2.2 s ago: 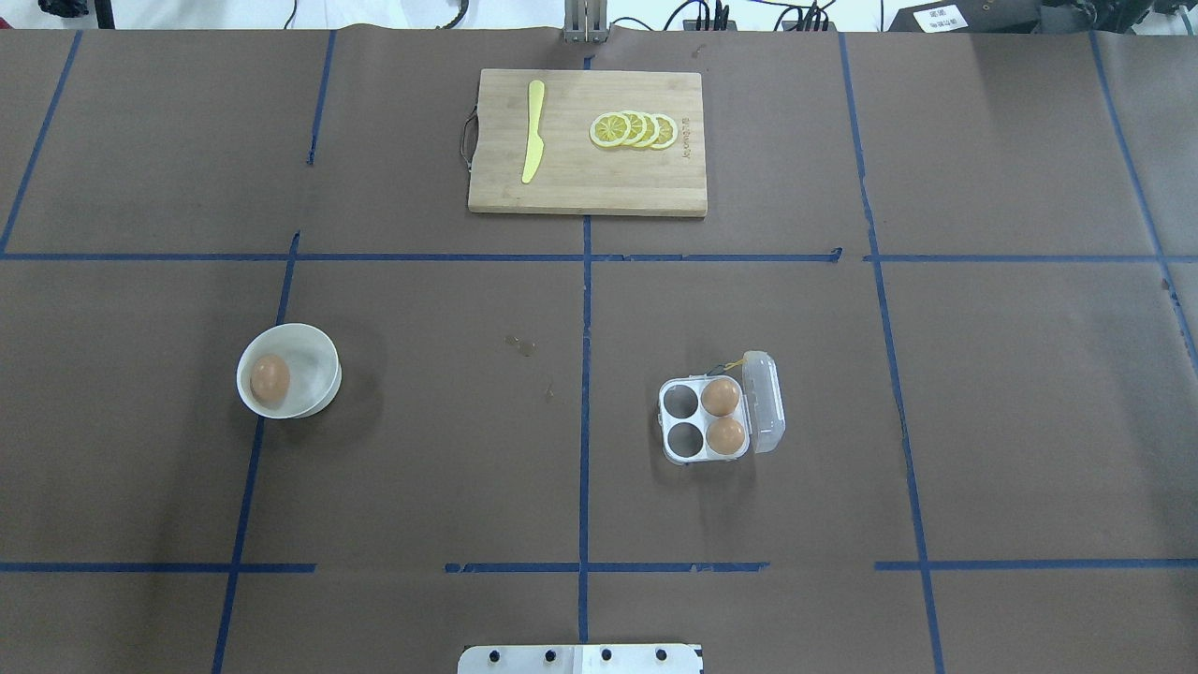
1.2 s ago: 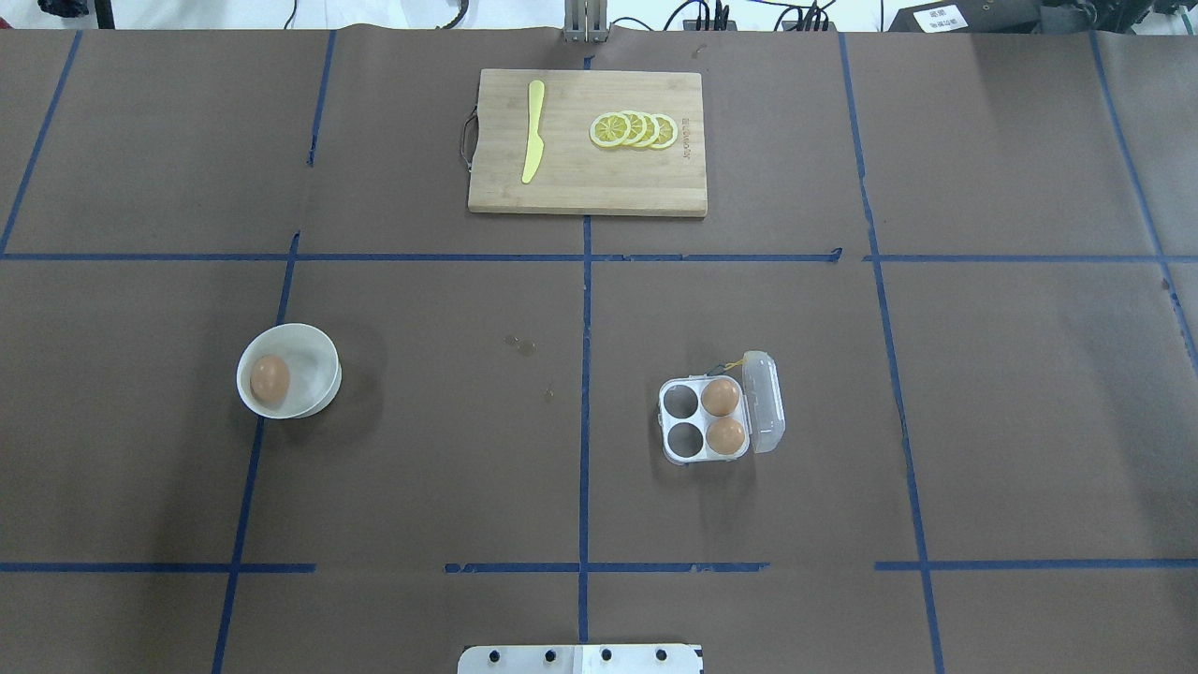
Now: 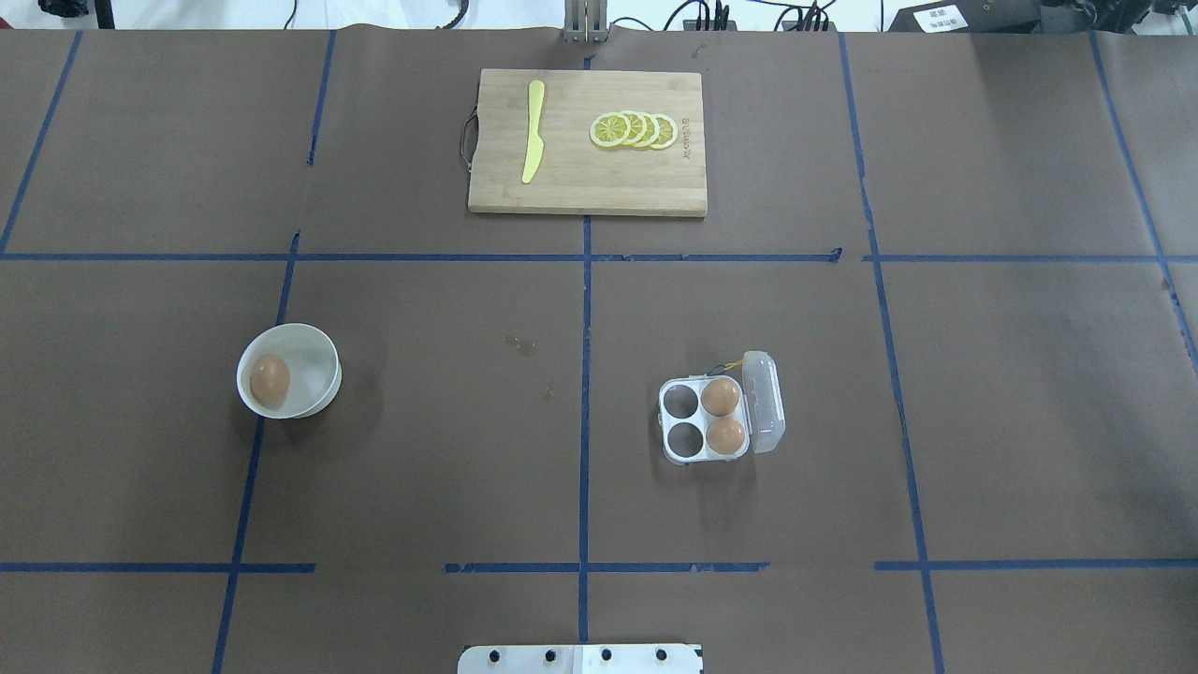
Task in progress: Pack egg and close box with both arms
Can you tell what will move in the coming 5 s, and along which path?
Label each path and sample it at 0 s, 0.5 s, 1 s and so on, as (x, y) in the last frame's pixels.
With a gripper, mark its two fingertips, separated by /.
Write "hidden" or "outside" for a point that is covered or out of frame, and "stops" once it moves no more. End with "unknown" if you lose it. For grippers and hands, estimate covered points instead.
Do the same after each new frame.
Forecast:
robot's left gripper: outside (21, 134)/(72, 173) (129, 240)/(182, 262) (178, 319)/(241, 324) (211, 347)/(262, 345) (247, 353)/(298, 351) (255, 367)/(305, 366) (256, 374)/(306, 374) (258, 379)/(307, 379) (269, 381)/(313, 381) (278, 382)/(320, 383)

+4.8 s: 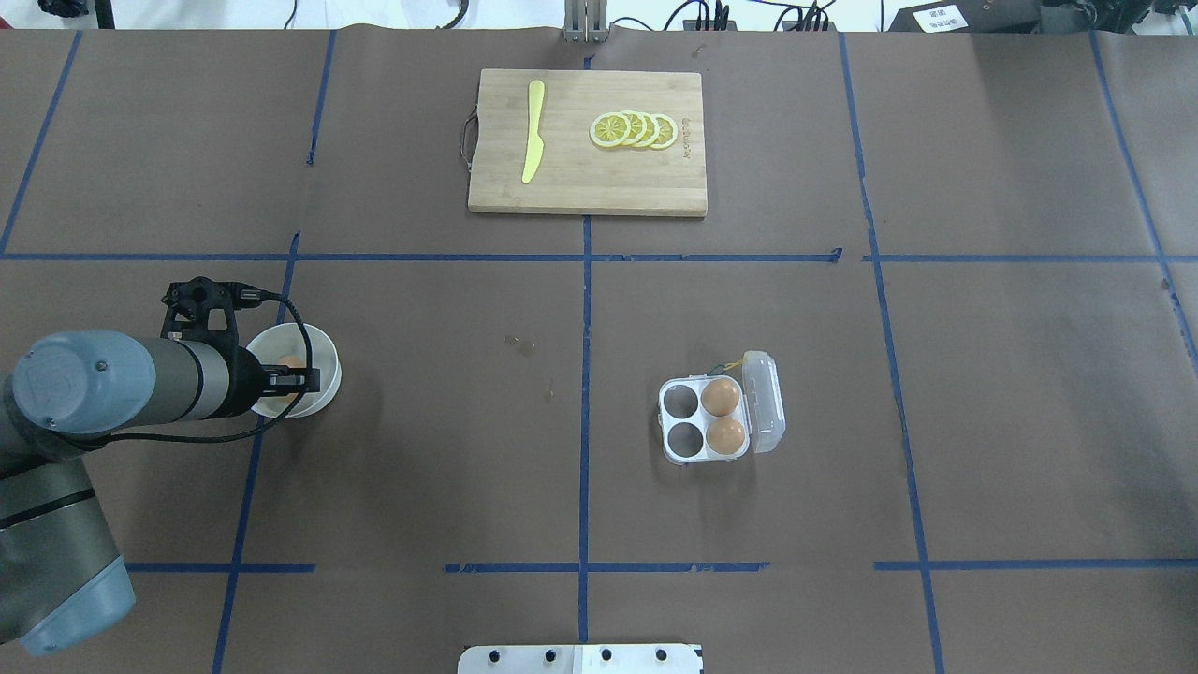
brown egg: (292, 374) (294, 374) (296, 372) (294, 344) (350, 313) (468, 300) (565, 316) (629, 353) (668, 386) (690, 412) (699, 424)
robot's left gripper: (276, 381)/(318, 382) (279, 383)/(321, 384) (285, 381)/(320, 381) (288, 359)/(322, 360) (322, 294)/(356, 302) (464, 261)/(497, 272) (561, 321)/(590, 340) (631, 342)/(657, 369) (668, 372)/(691, 402) (685, 403)/(708, 433) (694, 413)/(716, 444)

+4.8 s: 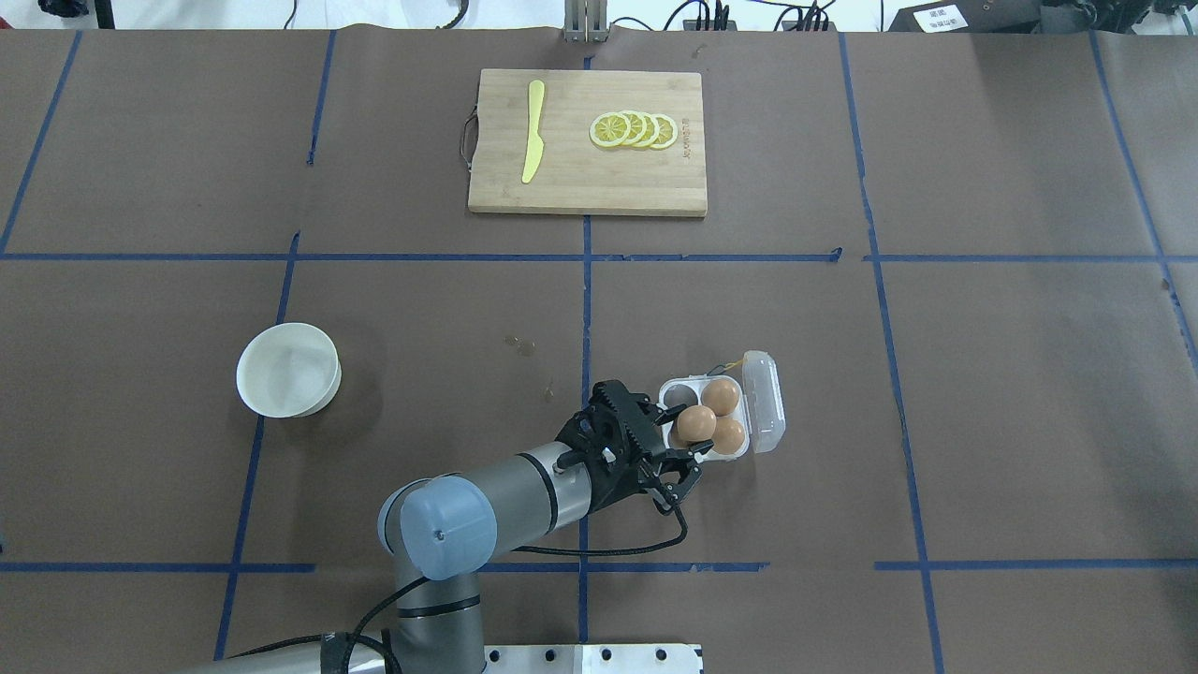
robot's left gripper: (691, 412)/(713, 443) (698, 413)/(720, 444) (695, 411)/(717, 442) (689, 413)/(711, 443) (688, 417)/(709, 447) (686, 417)/(713, 455) (696, 406)/(729, 452) (700, 366)/(737, 414) (601, 297)/(649, 340) (340, 138)/(413, 172) (48, 71)/(132, 107)

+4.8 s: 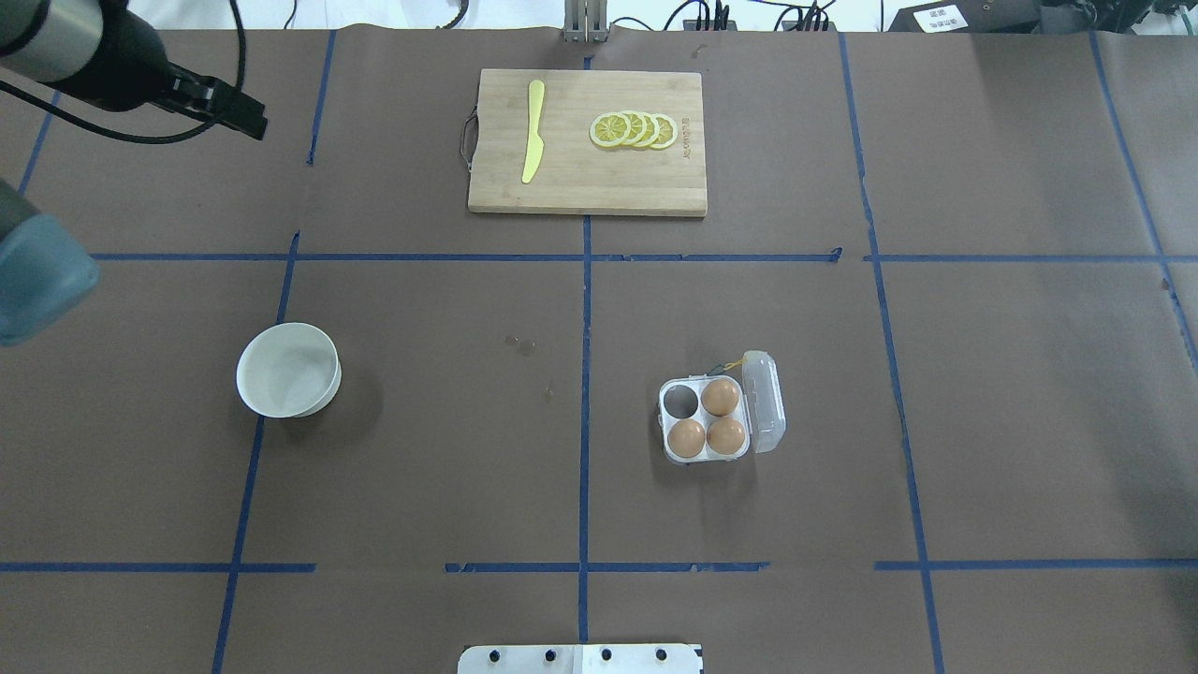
robot's left gripper: (172, 100)/(253, 128) outside outside outside outside stops
robot's right gripper: outside outside outside (1193, 292)/outside (1005, 340)/(1070, 348) (811, 362)/(877, 376) (703, 351)/(773, 369) (763, 321)/(842, 333) (943, 290)/(1024, 280) outside outside

